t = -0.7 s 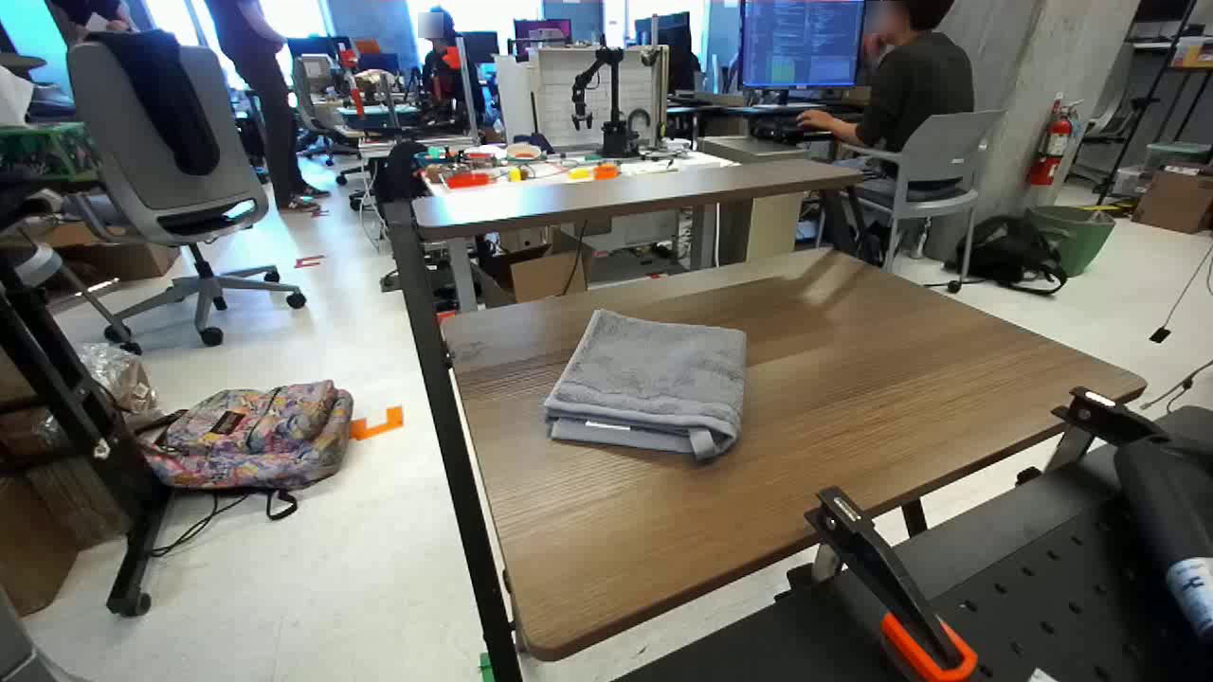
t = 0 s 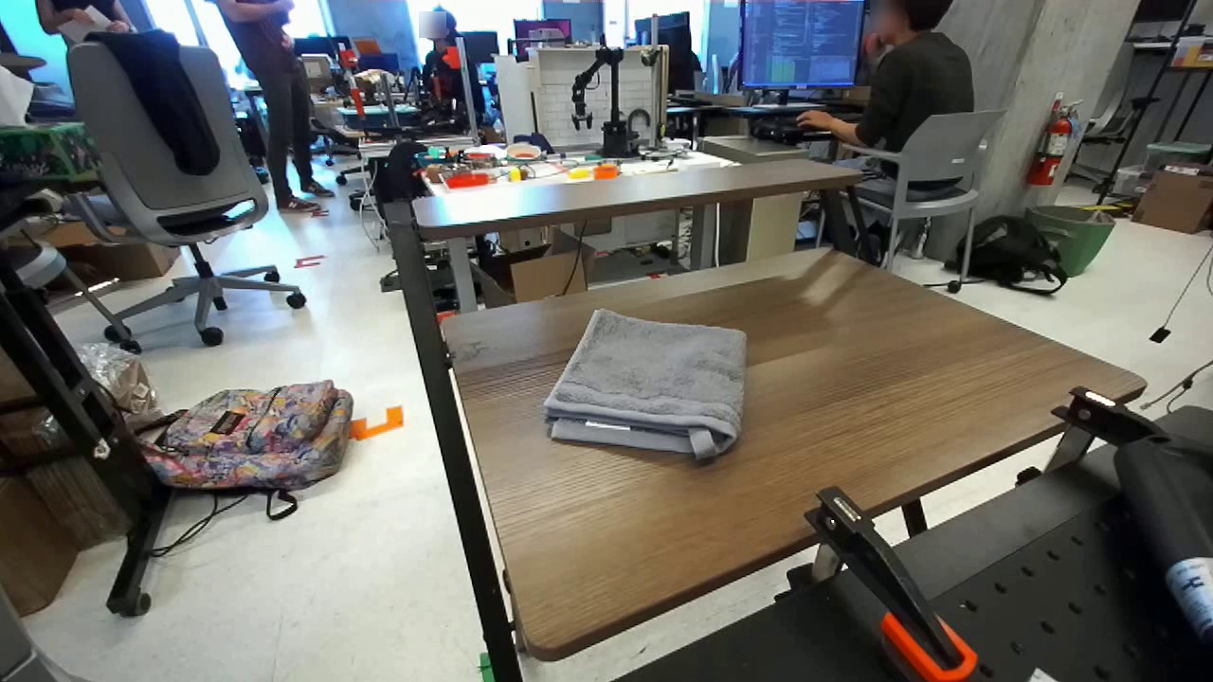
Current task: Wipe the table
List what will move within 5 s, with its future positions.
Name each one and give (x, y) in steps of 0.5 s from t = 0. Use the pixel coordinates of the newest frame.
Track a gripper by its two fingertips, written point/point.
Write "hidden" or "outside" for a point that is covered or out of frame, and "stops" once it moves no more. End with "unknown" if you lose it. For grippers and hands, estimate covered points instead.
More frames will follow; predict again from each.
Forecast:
folded gray towel: (650, 383) (650, 383) (650, 383) (650, 383) (650, 383) (650, 383) (646, 385) (650, 381) (700, 365) (774, 349) (840, 338)
gripper: outside outside outside (900, 98)/(796, 122) (801, 229)/(703, 257) (752, 316)/(662, 347) (708, 357)/(624, 386) (685, 366)/(602, 386) (729, 357)/(650, 375) (828, 341)/(752, 357) (948, 328)/(869, 344)

